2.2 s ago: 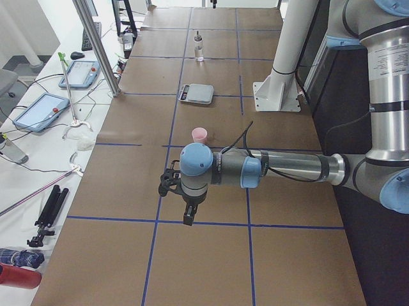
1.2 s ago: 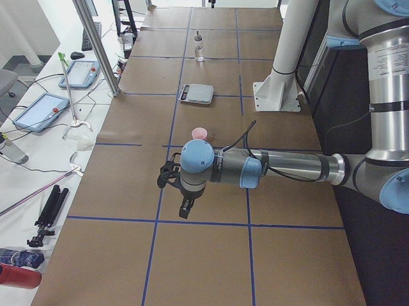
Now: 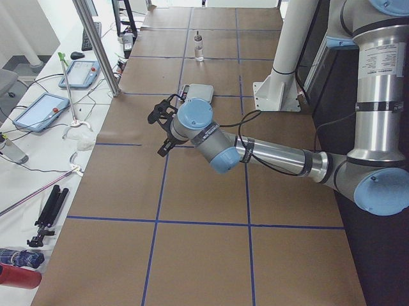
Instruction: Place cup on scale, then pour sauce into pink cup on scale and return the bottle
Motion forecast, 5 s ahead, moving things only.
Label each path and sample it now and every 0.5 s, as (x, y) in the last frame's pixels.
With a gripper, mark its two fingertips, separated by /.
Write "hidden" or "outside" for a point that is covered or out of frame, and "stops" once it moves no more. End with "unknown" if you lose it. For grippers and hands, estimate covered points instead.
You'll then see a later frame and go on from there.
pink cup: hidden (199, 137) (199, 137) (199, 137) (199, 137) (199, 136) (199, 135) (199, 118) (198, 93) (197, 85) (198, 85)
robot's left gripper: (163, 151)/(178, 134) (176, 140)/(184, 123) (195, 139)/(198, 126) (198, 145)/(199, 136) (199, 144)/(200, 136) (200, 144)/(201, 138) (199, 141)/(200, 138) (198, 126)/(198, 126) (199, 93)/(199, 92) (196, 85)/(197, 85) (198, 87)/(198, 86)

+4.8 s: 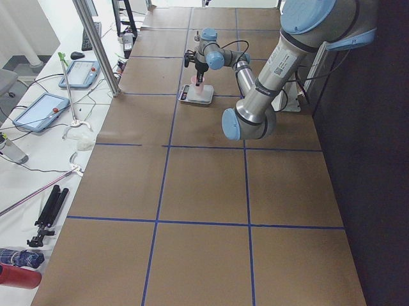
robot's left gripper: (198, 86)/(198, 86) (198, 88)/(198, 86) (199, 89)/(200, 80) (193, 91)/(199, 81) (163, 123)/(176, 114) (144, 192)/(159, 175) (177, 223)/(183, 199) (181, 225)/(187, 200) stops
robot's right gripper: (207, 8)/(204, 3) (207, 7)/(204, 3) (206, 7)/(203, 2) (205, 5)/(203, 1) (209, 14)/(208, 12) (213, 26)/(212, 22) (217, 38)/(217, 33) (213, 42)/(213, 37) (210, 48)/(210, 42) (207, 52)/(207, 46) (205, 52)/(205, 46)

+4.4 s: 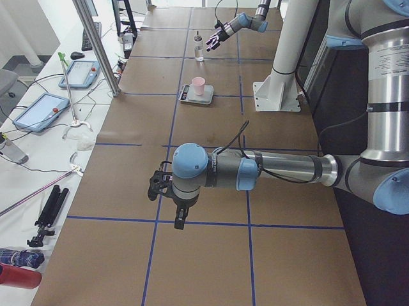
clear glass sauce bottle: (199, 48) (199, 48) (199, 48) (199, 48) (199, 48) (198, 47) (197, 47) (195, 45) (193, 43) (190, 41) (191, 46)
robot's right gripper: (207, 52)/(207, 46) (205, 52)/(205, 46) (203, 50)/(203, 43) (201, 48)/(201, 41) (197, 49)/(197, 42) (195, 49)/(195, 42) (193, 49)/(194, 44) (192, 45)/(192, 40) (189, 44)/(188, 37) (185, 47)/(184, 37) (190, 52)/(188, 41)

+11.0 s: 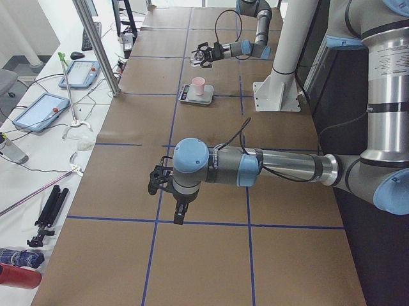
clear glass sauce bottle: (197, 59) (198, 54) (198, 49) (199, 46) (199, 45) (200, 46) (201, 47) stops
robot's right gripper: (194, 64)/(192, 54) (195, 55)/(193, 47) (192, 53)/(191, 46) (194, 46)/(194, 41) (195, 46)/(195, 40) (196, 48)/(197, 42) (197, 50)/(198, 44) stops

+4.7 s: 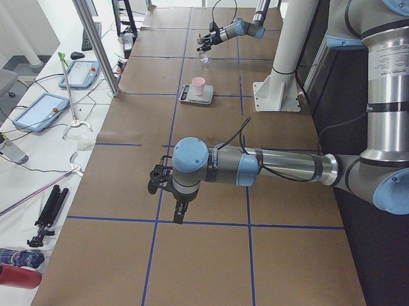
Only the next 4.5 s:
robot's right gripper: (198, 51)/(198, 46) (198, 51)/(198, 46) (198, 52)/(199, 45) (199, 52)/(199, 44) (203, 52)/(203, 44) (208, 54)/(208, 46) (212, 48)/(212, 40) (207, 41)/(206, 32) (200, 26)/(200, 18) (201, 11)/(200, 4)

